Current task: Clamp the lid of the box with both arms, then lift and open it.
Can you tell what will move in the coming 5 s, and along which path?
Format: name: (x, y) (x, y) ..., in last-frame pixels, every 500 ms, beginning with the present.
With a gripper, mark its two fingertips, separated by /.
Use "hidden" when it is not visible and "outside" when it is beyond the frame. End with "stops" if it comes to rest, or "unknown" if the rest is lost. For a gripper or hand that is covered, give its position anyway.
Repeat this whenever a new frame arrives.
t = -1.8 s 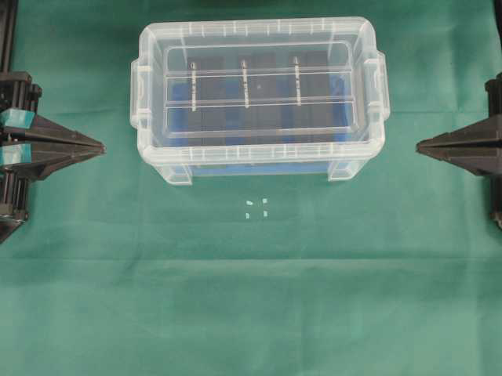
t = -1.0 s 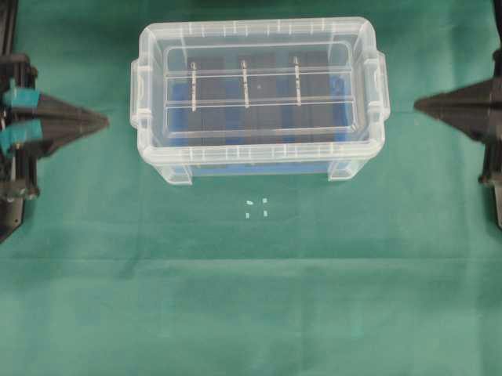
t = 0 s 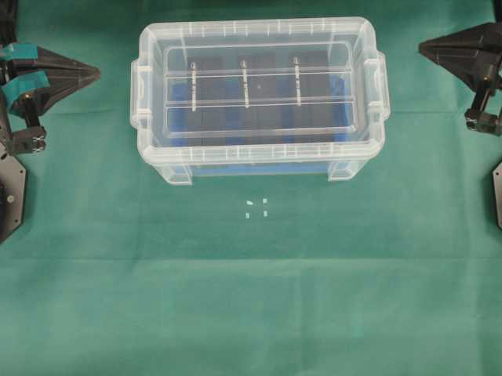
robot's left gripper: (94, 75)/(94, 75) (75, 90)/(75, 91) (77, 103)/(77, 104) (81, 109)/(81, 110) (73, 113)/(73, 114) (84, 111)/(84, 112) (106, 112)/(106, 113) (128, 106)/(128, 107) (135, 103)/(135, 104) stops
robot's right gripper: (429, 46)/(430, 44) (426, 81)/(427, 79) (418, 92)/(419, 90) (424, 87)/(425, 85) (431, 88)/(432, 85) (428, 88)/(429, 85) (414, 88)/(415, 86) (390, 84)/(390, 82) (381, 85)/(381, 83) (381, 85)/(381, 83) (384, 81)/(384, 78)

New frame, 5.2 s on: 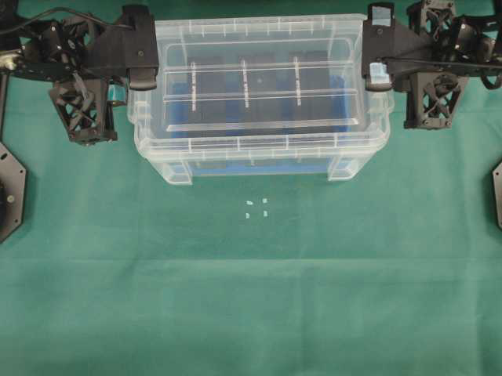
clear plastic lid: (260, 84) (261, 78) (262, 72) (263, 84) (264, 96) (263, 135) (263, 171) (261, 203) (254, 240) (247, 271) (248, 274)
robot's left gripper: (133, 99)/(133, 100) (132, 94)/(132, 95) (129, 89)/(129, 90) (129, 89)/(129, 90) (130, 109)/(130, 110) (128, 149)/(128, 150) (127, 181)/(127, 181) (125, 205)/(124, 206) (117, 245)/(116, 246) (110, 274)/(110, 275) (113, 272)/(113, 273)
robot's right gripper: (385, 77)/(386, 74) (388, 69)/(388, 67) (390, 62)/(390, 59) (391, 62)/(392, 59) (393, 84)/(394, 82) (390, 130)/(390, 127) (393, 162)/(393, 159) (393, 197)/(393, 194) (387, 234)/(387, 232) (382, 262)/(383, 259) (381, 265)/(381, 262)

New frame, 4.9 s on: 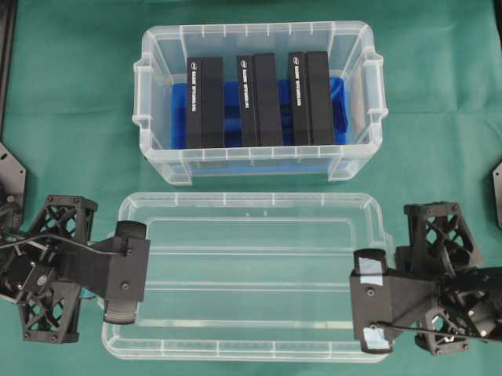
clear plastic lid: (247, 273) (252, 274) (253, 278) (253, 283) (254, 282) (254, 281) (255, 277) stops
robot's left gripper: (112, 272)/(112, 273) (118, 274)/(118, 274) (129, 277)/(129, 278) (137, 280)/(137, 281) (142, 283)/(142, 283) (144, 283)/(144, 284) (140, 277)/(140, 278) (112, 275)/(112, 276) (107, 276)/(107, 276) (110, 278)/(110, 278) (106, 274)/(106, 274)
robot's right gripper: (381, 264)/(381, 261) (380, 266)/(380, 263) (376, 272)/(376, 270) (369, 280)/(369, 278) (364, 276)/(364, 274) (361, 276)/(361, 274) (365, 276)/(365, 273) (393, 276)/(394, 274) (397, 276)/(397, 273) (390, 276)/(390, 274) (402, 269)/(402, 266)

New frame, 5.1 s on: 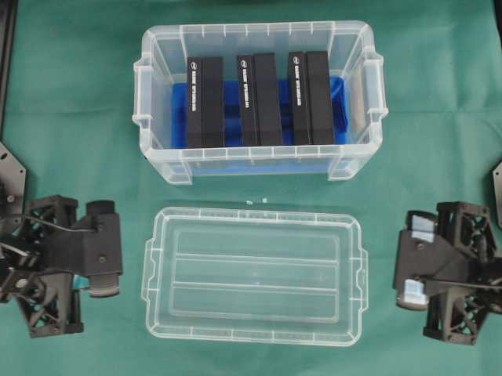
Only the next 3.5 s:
robot's left gripper: (103, 270)/(104, 271) (82, 246)/(82, 247) (86, 235)/(86, 236) (139, 237)/(139, 238) (161, 211)/(161, 212) (163, 96)/(163, 97) (137, 17)/(137, 18) (136, 36)/(137, 37)
robot's right gripper: (403, 268)/(404, 265) (414, 260)/(414, 257) (410, 255)/(411, 252) (367, 240)/(367, 237) (337, 213)/(338, 209) (369, 72)/(371, 69) (406, 16)/(407, 13) (406, 24)/(408, 21)

